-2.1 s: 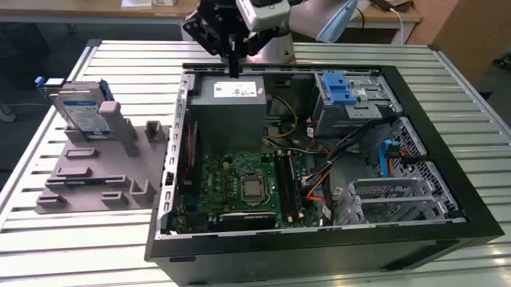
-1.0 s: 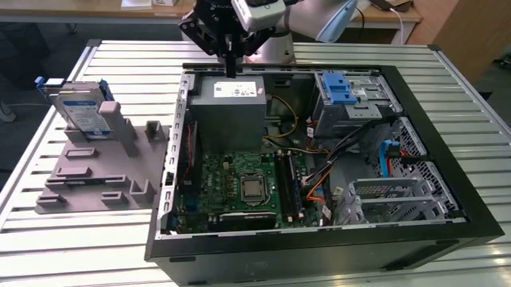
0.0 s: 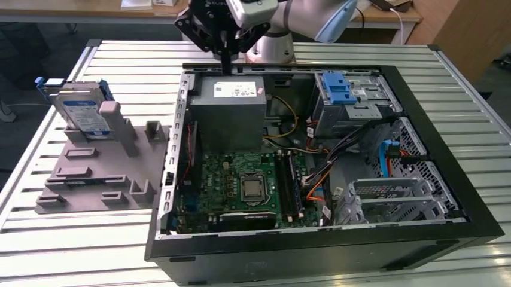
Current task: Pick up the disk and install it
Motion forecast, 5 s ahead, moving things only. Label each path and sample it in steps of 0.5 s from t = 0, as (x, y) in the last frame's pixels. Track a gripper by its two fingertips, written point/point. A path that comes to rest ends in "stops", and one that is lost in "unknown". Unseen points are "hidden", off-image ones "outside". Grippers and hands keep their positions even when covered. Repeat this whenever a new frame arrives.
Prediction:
gripper: (230, 73)/(229, 73) (228, 72)/(227, 72) (228, 71)/(227, 71) (225, 72)/(225, 72) (221, 72)/(221, 72) (218, 71)/(217, 71) (217, 71)/(217, 71) (217, 71)/(217, 71) (217, 71)/(217, 71) (214, 71)/(214, 71) (210, 69)/(210, 69)

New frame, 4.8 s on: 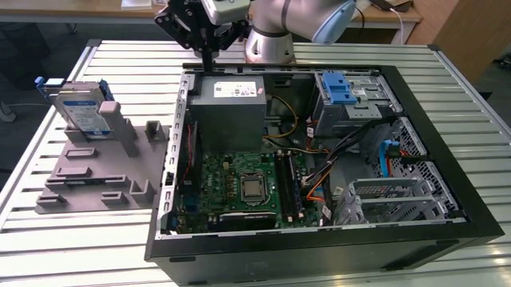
gripper: (212, 70)/(211, 70) (208, 68)/(208, 68) (205, 67)/(205, 67) (200, 66)/(200, 66) (196, 65)/(195, 65) (191, 64)/(191, 64) (186, 64)/(186, 63) (180, 63)/(180, 63) (177, 63)/(176, 63) (174, 63)/(173, 63) (171, 63)/(170, 63)

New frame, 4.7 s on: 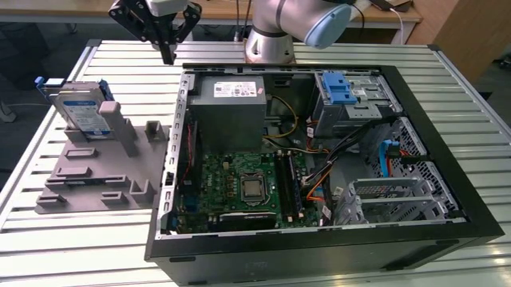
gripper: (172, 63)/(172, 63) (169, 63)/(169, 63) (167, 63)/(166, 63) (164, 63)/(164, 63) (161, 63)/(161, 63) (159, 62)/(158, 62) (156, 62)/(156, 62) (154, 62)/(154, 62) (152, 62)/(151, 62) (149, 62)/(149, 62) (147, 62)/(147, 62)

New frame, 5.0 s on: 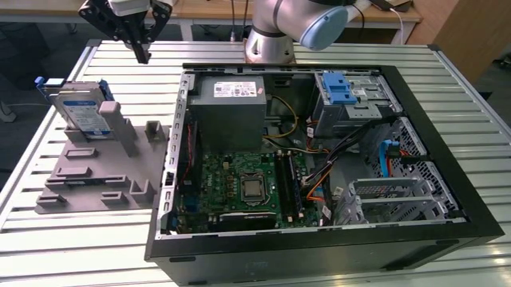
gripper: (147, 62)/(147, 62) (145, 62)/(145, 62) (144, 62)/(143, 62) (143, 62)/(143, 62) (142, 62)/(142, 62) (139, 62)/(139, 62) (135, 62)/(135, 62) (130, 62)/(130, 62) (126, 62)/(125, 62) (121, 62)/(121, 62) (117, 62)/(116, 62)

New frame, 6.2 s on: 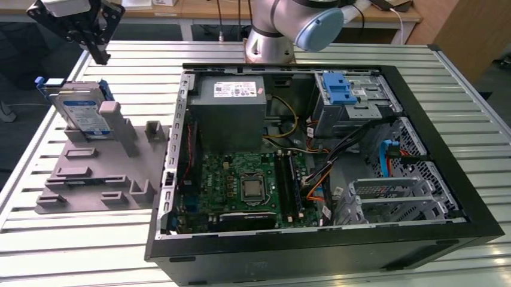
gripper: (106, 63)/(105, 63) (101, 63)/(100, 63) (98, 63)/(98, 63) (98, 63)/(98, 63) (91, 63)/(91, 63) (82, 63)/(82, 63) (72, 64)/(72, 64) (63, 64)/(63, 64) (55, 64)/(55, 64) (49, 64)/(48, 64) (47, 64)/(46, 64)

